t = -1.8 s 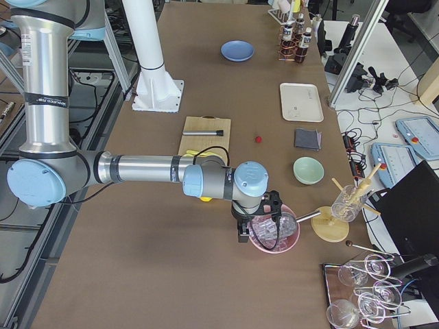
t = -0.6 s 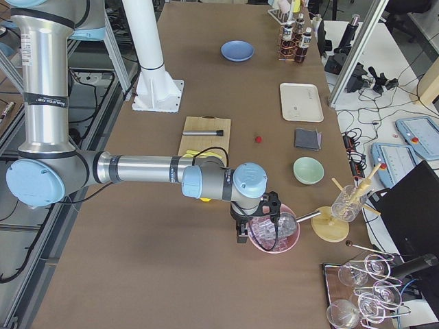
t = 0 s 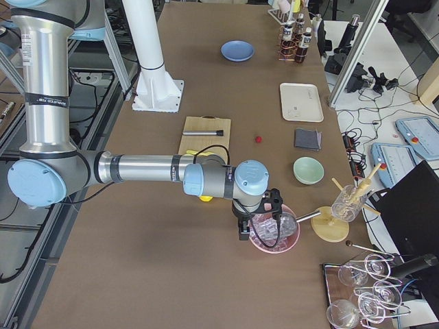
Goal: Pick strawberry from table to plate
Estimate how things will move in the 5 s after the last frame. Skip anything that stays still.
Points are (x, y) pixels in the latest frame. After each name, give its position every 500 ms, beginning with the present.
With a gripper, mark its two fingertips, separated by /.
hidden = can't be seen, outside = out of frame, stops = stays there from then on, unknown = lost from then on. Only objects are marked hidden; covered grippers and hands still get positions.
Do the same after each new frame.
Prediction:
robot's left gripper: outside outside outside outside outside outside outside outside outside outside (250, 2)/(246, 6)
robot's right gripper: (241, 209)/(242, 234) (242, 207)/(243, 232) (241, 208)/(243, 233) (240, 209)/(242, 234) (240, 209)/(241, 234) (239, 209)/(241, 234) (242, 207)/(243, 232) (242, 206)/(244, 230) (242, 205)/(244, 230) (243, 203)/(245, 227) (245, 197)/(249, 221)

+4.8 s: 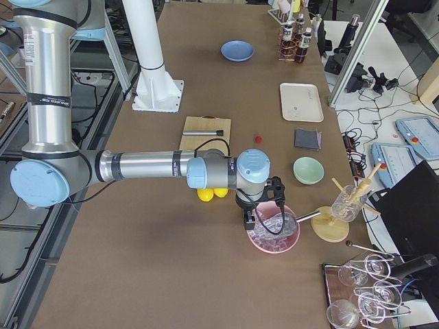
blue plate: (237, 51) (237, 51) (237, 51) (237, 51) (237, 51) (238, 50) (240, 48) (243, 46) (242, 52) (237, 68) (231, 84)
robot's left gripper: outside/(246, 2) (247, 9)/(244, 13) (241, 28)/(238, 30) (238, 39)/(235, 42) (237, 40)/(235, 43) (237, 42)/(235, 44) (236, 44)/(236, 44) (240, 42)/(240, 42) (245, 40)/(245, 40) (240, 59)/(241, 59) (231, 78)/(231, 78)
robot's right gripper: (243, 200)/(247, 224) (250, 191)/(253, 214) (252, 176)/(253, 197) (251, 167)/(250, 187) (251, 163)/(250, 183) (252, 161)/(251, 181) (252, 161)/(251, 181) (254, 159)/(254, 179) (257, 150)/(259, 168) (257, 137)/(258, 153) (255, 132)/(255, 147)

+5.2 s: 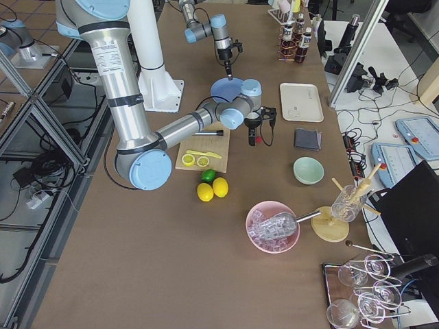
red strawberry: (259, 139) (259, 139) (259, 139) hidden hidden hidden hidden (267, 128) (260, 119) (252, 110) (243, 100)
robot's left gripper: (230, 80)/(230, 81) (231, 82)/(231, 83) (231, 82)/(231, 82) (233, 80)/(233, 82) (233, 76)/(234, 82) (234, 75)/(235, 81) (235, 75)/(235, 80) (241, 68)/(242, 74) (248, 53)/(246, 60) (256, 40)/(253, 47) (252, 33)/(250, 39)
robot's right gripper: (254, 131)/(253, 145) (251, 130)/(249, 144) (251, 130)/(250, 144) (255, 128)/(254, 142) (259, 130)/(258, 143) (259, 133)/(258, 146) (259, 137)/(259, 142) (267, 126)/(266, 130) (261, 117)/(261, 121) (253, 102)/(252, 106) (241, 91)/(241, 95)

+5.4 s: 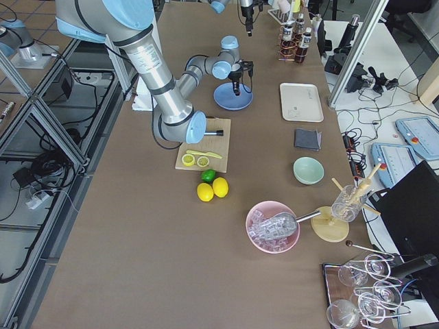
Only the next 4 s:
robot's left gripper: (251, 30)/(249, 37) (251, 29)/(250, 36) (253, 28)/(252, 35) (253, 28)/(252, 35) (252, 28)/(251, 34) (255, 18)/(253, 25) outside/(255, 1) outside outside
robot's right gripper: (238, 91)/(238, 95) (236, 94)/(236, 98) (233, 94)/(233, 98) (232, 93)/(232, 101) (239, 88)/(238, 100) (257, 103)/(258, 116) (268, 146)/(272, 162) (267, 200)/(271, 223) (259, 229)/(262, 256)

